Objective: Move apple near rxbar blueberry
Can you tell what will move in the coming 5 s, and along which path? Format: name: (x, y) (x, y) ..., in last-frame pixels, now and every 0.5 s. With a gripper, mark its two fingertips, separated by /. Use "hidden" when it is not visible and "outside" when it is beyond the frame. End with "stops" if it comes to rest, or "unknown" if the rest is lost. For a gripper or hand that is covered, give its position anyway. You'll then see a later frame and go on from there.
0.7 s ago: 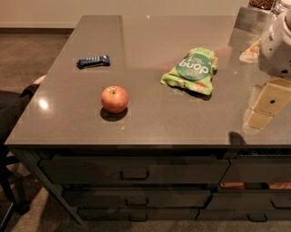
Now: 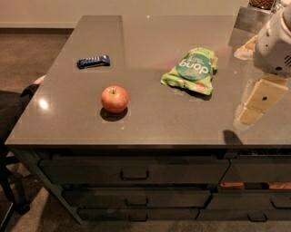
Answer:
red apple: (115, 99) (115, 99) (115, 99) (115, 99) (115, 99) (115, 98) (115, 96) (115, 93) (115, 88) (116, 80) (115, 81)
robot gripper with tan fingers: (241, 127)/(236, 55) (207, 123)/(208, 58) (173, 119)/(180, 61) (143, 116)/(155, 63) (122, 113)/(138, 63) (118, 112)/(130, 71) (113, 111)/(122, 80) (110, 108)/(116, 84) (110, 102)/(115, 79) (110, 94)/(116, 71) (109, 95)/(115, 72)

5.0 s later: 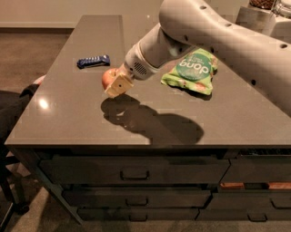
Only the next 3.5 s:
red apple: (115, 81) (110, 78) (104, 73) (98, 68) (92, 63) (95, 62) (97, 63) (99, 64)
robot gripper with tan fingers: (109, 95)/(115, 72) (104, 90)/(110, 69) (98, 84)/(104, 64) (92, 78)/(99, 59) (85, 72)/(93, 54) (87, 71)/(94, 54) (86, 73)/(100, 50) (84, 74)/(105, 47)

